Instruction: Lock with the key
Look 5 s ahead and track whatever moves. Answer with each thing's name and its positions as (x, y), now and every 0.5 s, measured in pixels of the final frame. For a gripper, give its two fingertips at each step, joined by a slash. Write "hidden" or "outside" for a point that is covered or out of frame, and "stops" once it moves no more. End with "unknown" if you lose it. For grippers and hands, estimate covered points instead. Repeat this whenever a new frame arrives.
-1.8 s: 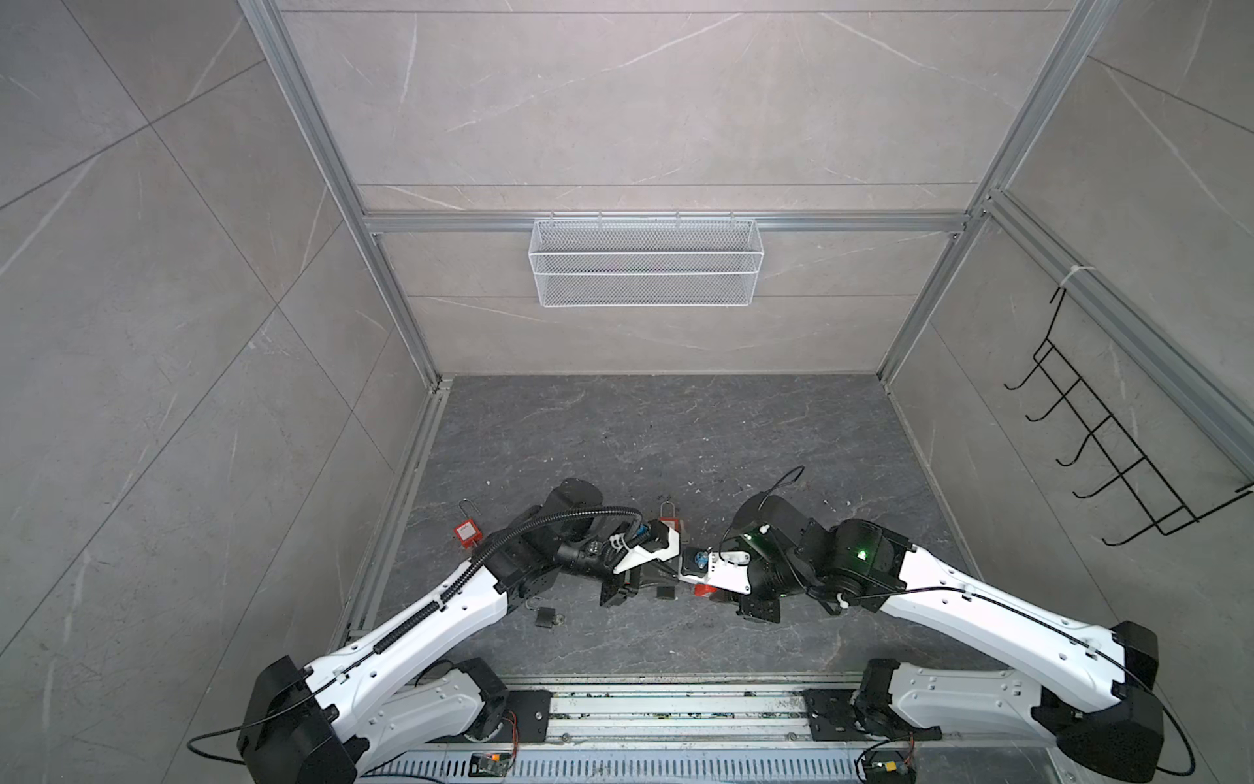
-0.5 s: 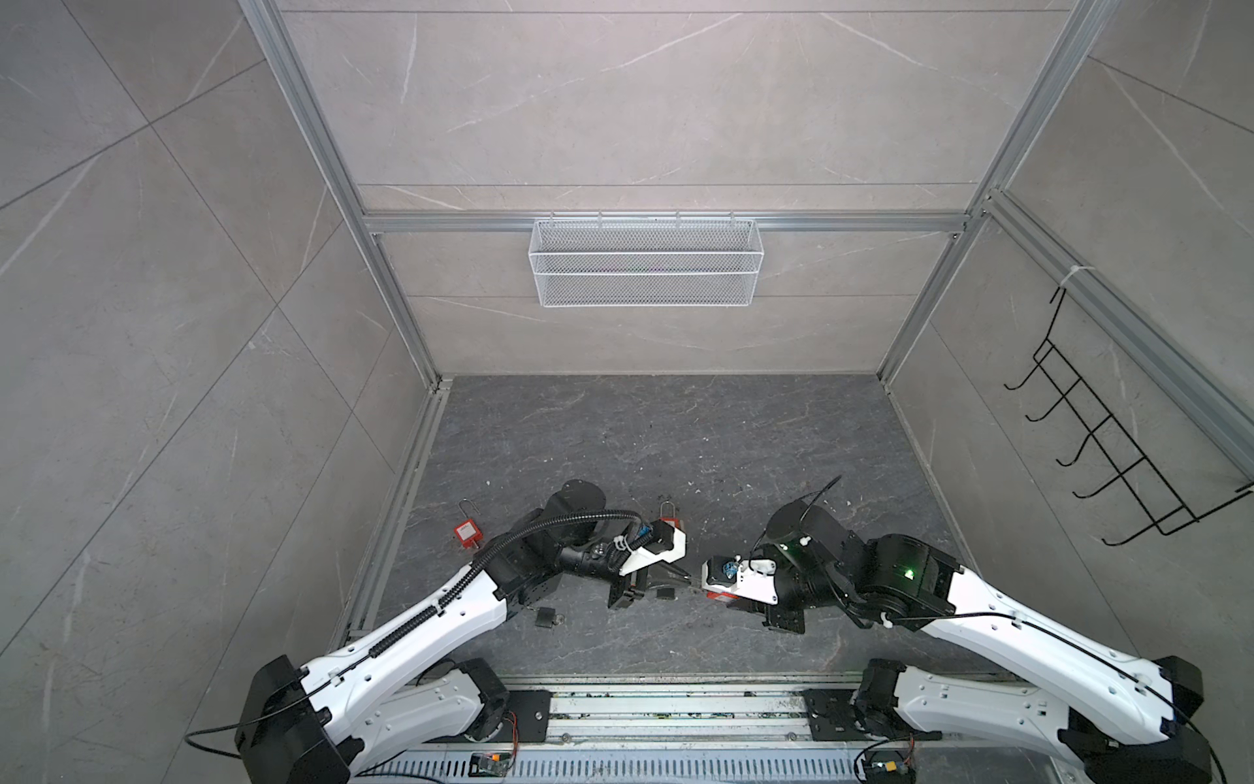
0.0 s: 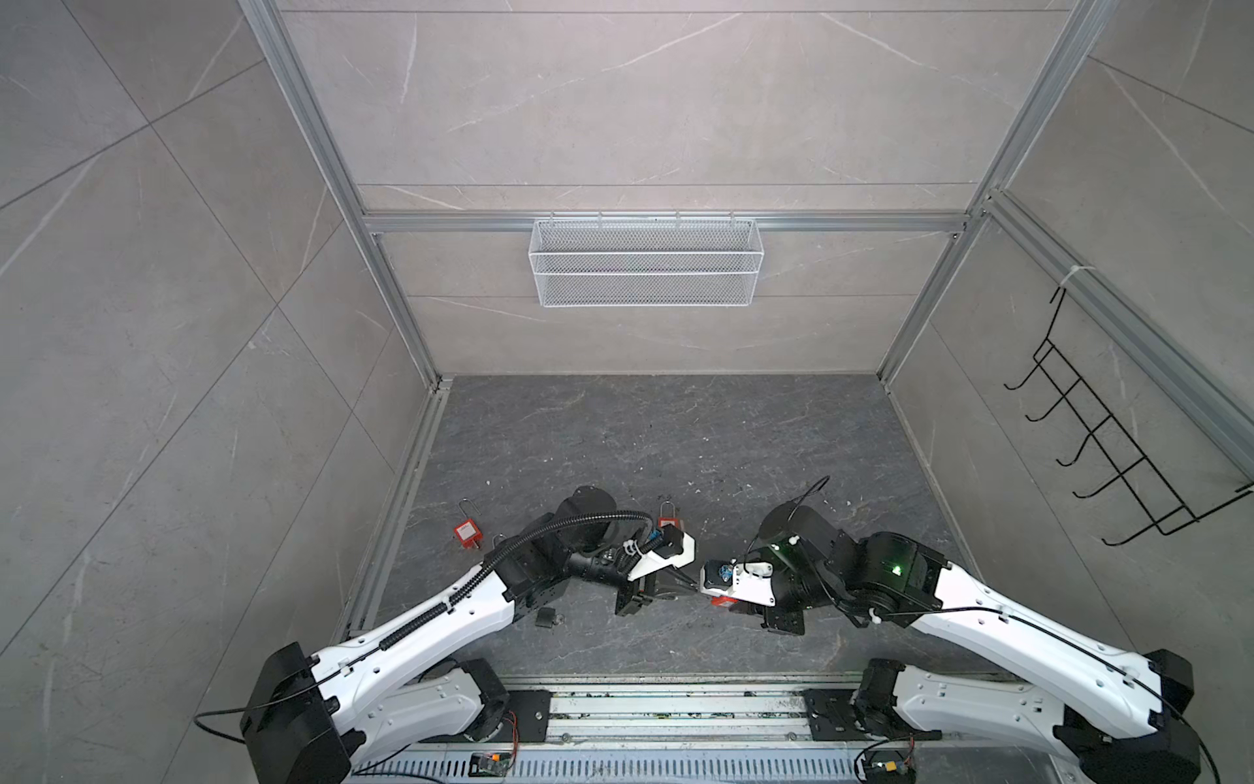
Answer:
red padlock: (719, 598) (715, 602) (708, 599) (705, 592) (705, 564) (717, 563) (725, 568) (727, 570) (725, 572) (725, 578) (721, 586)
robot's left gripper: (695, 589)/(695, 591) (691, 594)/(691, 596) (692, 592)/(692, 594) (690, 591)/(690, 593) (681, 559)/(681, 561) (686, 550)/(686, 552) (695, 562)/(695, 564) (698, 566)/(698, 568) (697, 566)/(697, 568) (698, 573)/(698, 574) (693, 577)/(693, 579)
robot's right gripper: (732, 609)/(731, 595) (728, 612)/(727, 599) (719, 608)/(718, 595) (716, 608)/(715, 595) (715, 588)/(716, 549) (766, 595)/(770, 559) (757, 581)/(761, 561) (748, 589)/(748, 576) (759, 590)/(760, 567) (753, 588)/(752, 580) (749, 594)/(749, 593)

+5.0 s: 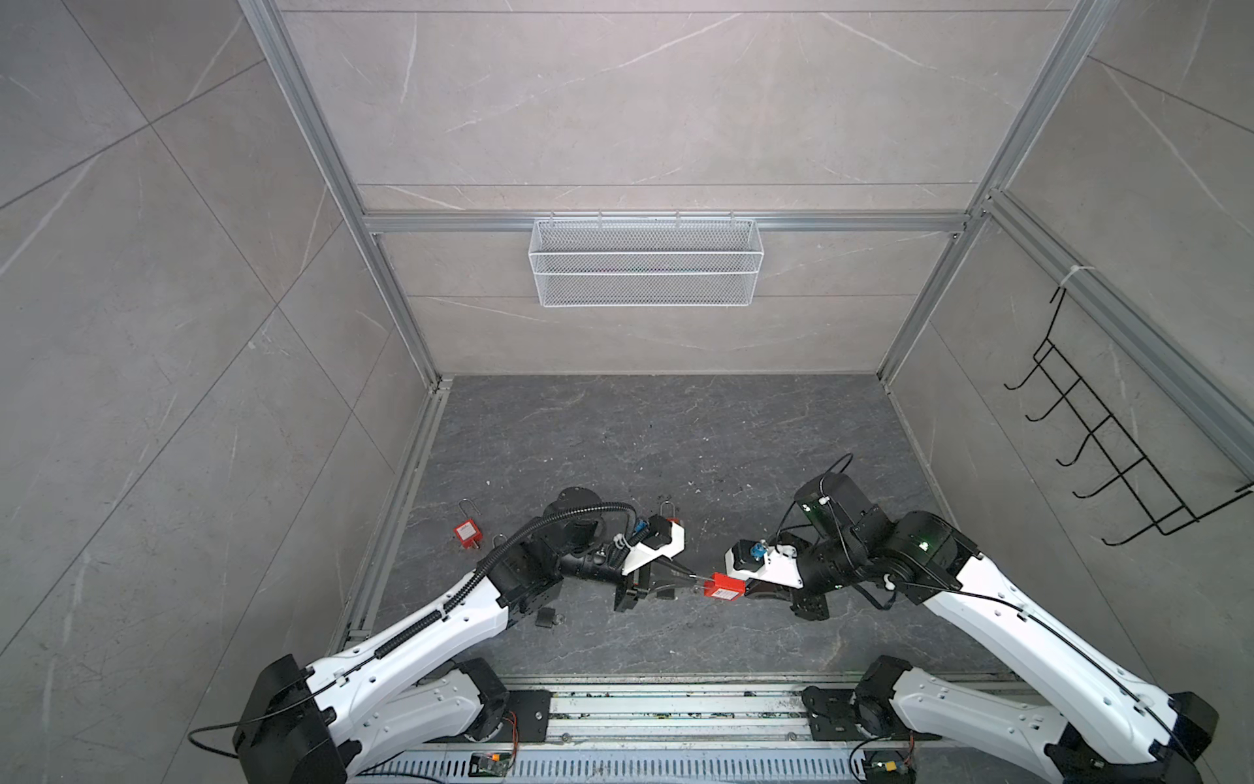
red padlock: (721, 586) (703, 582) (714, 554) (711, 547) stops
robot's left gripper: (693, 577)/(693, 579) (679, 575)/(679, 577) (705, 538)/(705, 540) (709, 535)/(709, 536) (714, 527)/(714, 528) (712, 523)/(713, 530) (714, 510)/(717, 520) (700, 472)/(718, 500) (639, 456)/(666, 478) (583, 504)/(622, 519) (547, 541)/(598, 540)
robot's right gripper: (749, 594)/(749, 593) (764, 600)/(764, 599) (792, 585)/(792, 584) (806, 593)/(807, 592) (803, 601)/(803, 600) (800, 600)/(800, 599) (794, 589)/(794, 589) (786, 560)/(786, 560) (753, 535)/(754, 535) (728, 543)/(729, 543) (726, 552)/(727, 552)

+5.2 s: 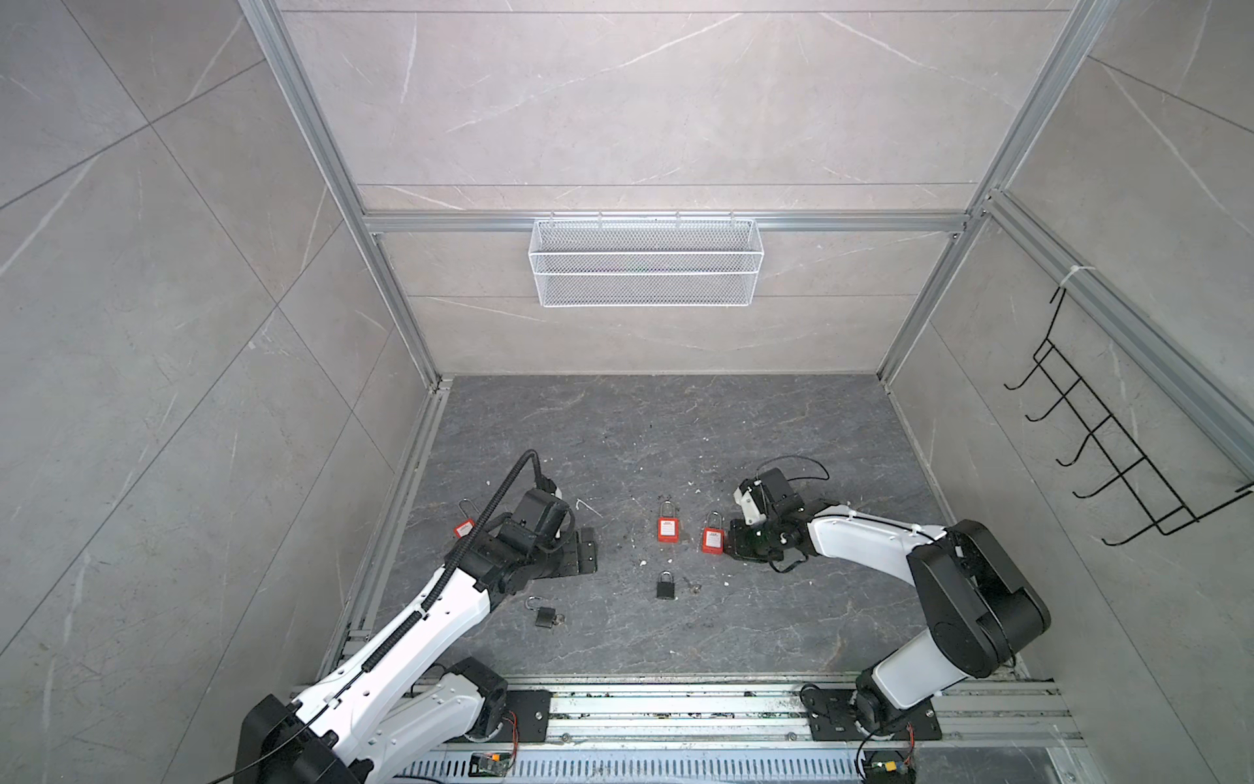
small black padlock: (547, 617) (547, 617) (547, 617) (547, 617) (555, 612) (570, 603) (572, 602) (573, 603) (576, 603) (587, 597) (599, 589)
robot's left gripper: (543, 554)/(594, 548) (530, 591)/(581, 572) (527, 622)/(577, 601) (536, 624)/(583, 605) (541, 616)/(586, 602) (566, 589)/(606, 577) (559, 589)/(598, 578) (554, 607)/(587, 605) (567, 601)/(590, 598) (578, 602)/(599, 596) (596, 586)/(618, 579)
robot's right gripper: (724, 550)/(732, 551) (734, 534)/(755, 535) (750, 528)/(773, 527) (753, 536)/(774, 535) (754, 536)/(771, 535) (752, 536)/(768, 536) (724, 544)/(738, 541) (722, 547)/(737, 543) (728, 558)/(743, 554) stops

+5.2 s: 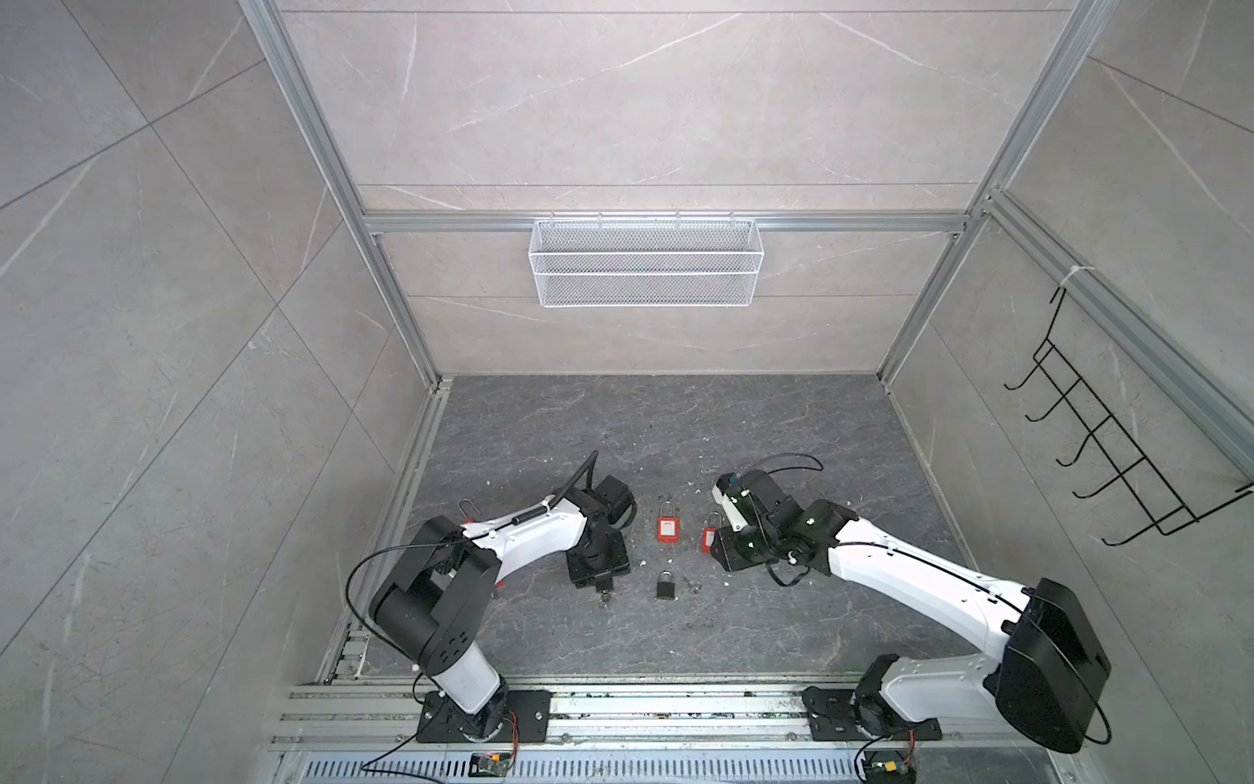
robot's left gripper: (595, 583)/(621, 574) (525, 544)/(561, 521) (520, 551)/(551, 521) (522, 553)/(554, 524) (522, 554)/(555, 525) (521, 555)/(553, 526) (516, 557)/(550, 528) (520, 536)/(550, 514) (592, 529)/(614, 545) (632, 549)/(638, 575) (661, 562)/(660, 587)
robot's right gripper: (712, 552)/(728, 548) (645, 562)/(667, 559) (589, 580)/(613, 577) (591, 584)/(615, 579) (597, 588)/(619, 583) (596, 588)/(613, 584) (598, 583)/(612, 577) (630, 555)/(643, 544) (685, 574)/(690, 556) (711, 612)/(709, 592) (702, 619)/(699, 599)

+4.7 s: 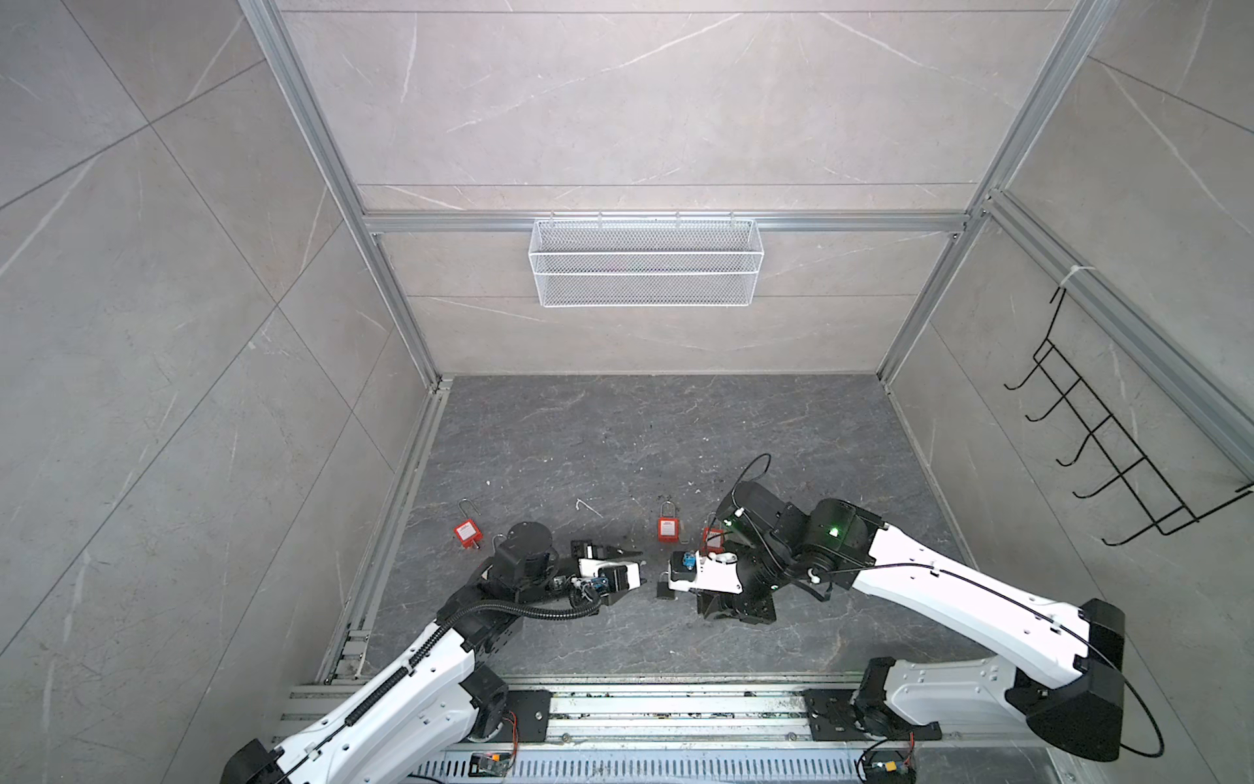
robot's left gripper: (641, 553)/(644, 578) (670, 571)/(667, 596) (676, 584)/(672, 600) (677, 595)/(676, 597) (681, 580)/(681, 582) (683, 576)/(683, 578) (684, 580)/(684, 582) (677, 570)/(679, 596) (674, 581)/(675, 590) stops
robot's right gripper: (709, 617)/(707, 597) (698, 618)/(696, 599) (697, 621)/(695, 603) (696, 620)/(693, 600) (703, 596)/(702, 564) (701, 595)/(701, 571) (697, 590)/(697, 580) stops

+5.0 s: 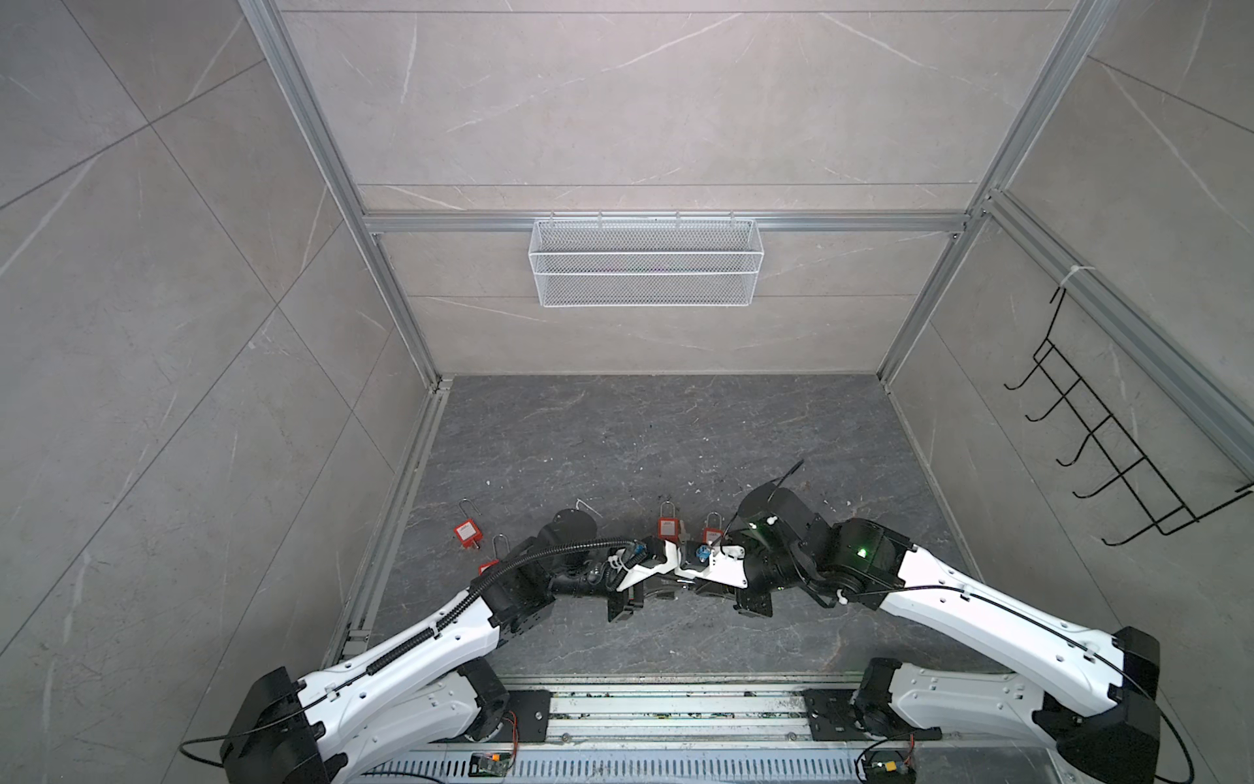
robot's left gripper: (681, 582)/(681, 585) (681, 592)/(682, 594) (682, 595)/(682, 597) (691, 590)/(691, 592) (680, 588)/(680, 590) (681, 592)/(682, 595) (682, 592)/(682, 595) (681, 593)/(682, 595) (679, 591)/(679, 594) (696, 576)/(696, 578) (707, 583)/(707, 584)
robot's right gripper: (699, 592)/(699, 584) (698, 601)/(698, 593) (696, 603)/(696, 594) (699, 596)/(699, 588) (713, 593)/(712, 573) (720, 602)/(719, 587) (712, 595)/(711, 590) (711, 595)/(711, 595) (735, 593)/(735, 593) (791, 541)/(791, 541) (820, 522)/(820, 522)

